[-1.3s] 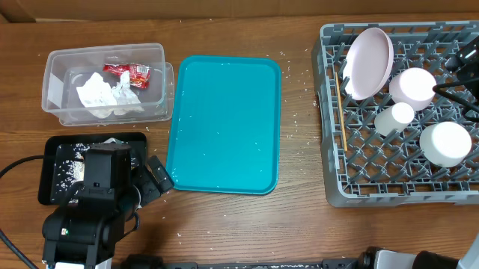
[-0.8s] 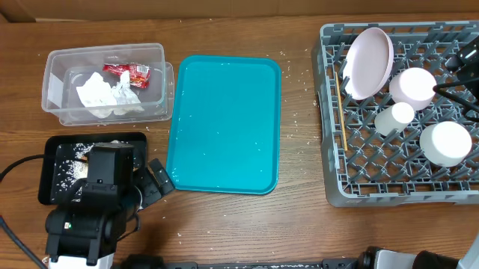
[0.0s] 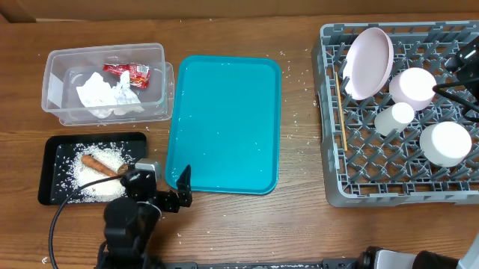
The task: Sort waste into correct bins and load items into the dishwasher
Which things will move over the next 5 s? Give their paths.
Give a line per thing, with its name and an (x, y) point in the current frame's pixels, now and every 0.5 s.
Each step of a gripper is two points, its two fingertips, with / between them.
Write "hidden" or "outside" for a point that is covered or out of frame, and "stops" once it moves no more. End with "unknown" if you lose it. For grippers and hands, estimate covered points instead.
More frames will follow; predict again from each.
robot's left gripper: (151, 163)/(188, 167) (149, 157)/(186, 162) (143, 157)/(181, 160) stops
robot's right gripper: (463, 59)/outside (463, 59)/outside (463, 59)/outside (463, 59)/outside (463, 59)/outside (477, 53)/outside (478, 57)/outside (397, 114)/(428, 130) (358, 145)/(389, 145) (348, 150)/(384, 150) (348, 151)/(388, 148)

